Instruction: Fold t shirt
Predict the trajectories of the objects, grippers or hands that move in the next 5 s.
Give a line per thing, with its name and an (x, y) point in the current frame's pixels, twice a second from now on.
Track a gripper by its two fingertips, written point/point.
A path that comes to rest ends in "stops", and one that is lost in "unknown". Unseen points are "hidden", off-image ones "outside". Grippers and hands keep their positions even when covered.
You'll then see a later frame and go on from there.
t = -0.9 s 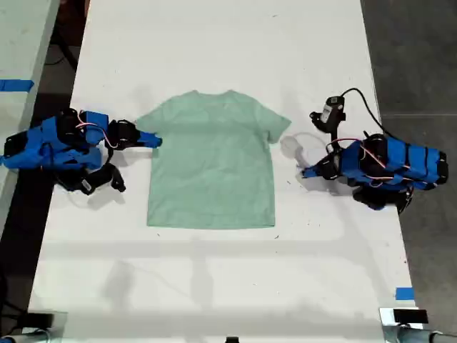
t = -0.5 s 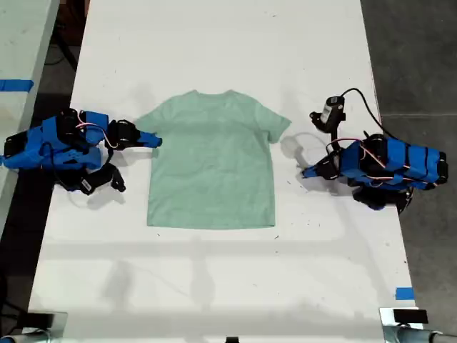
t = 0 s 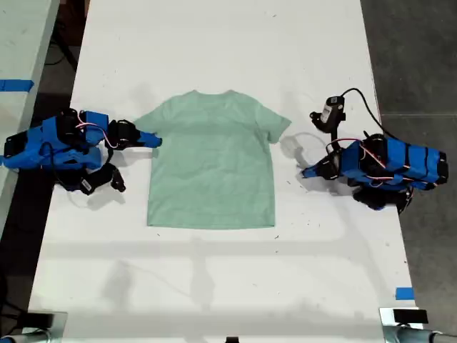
left gripper: (161, 141)/(159, 145) (161, 141)/(159, 145) (161, 141)/(159, 145) (161, 141)/(159, 145) (161, 141)/(159, 145) (161, 141)/(158, 145) (161, 146)/(158, 149) (163, 156)/(159, 160) stops
right gripper: (302, 177)/(301, 172) (302, 177)/(301, 172) (302, 177)/(301, 172) (302, 177)/(301, 172) (302, 177)/(301, 172) (301, 176)/(300, 171) (294, 162)/(293, 157) (278, 134)/(277, 129) (257, 144)/(255, 139) (235, 153)/(232, 149) (220, 150)/(218, 146)

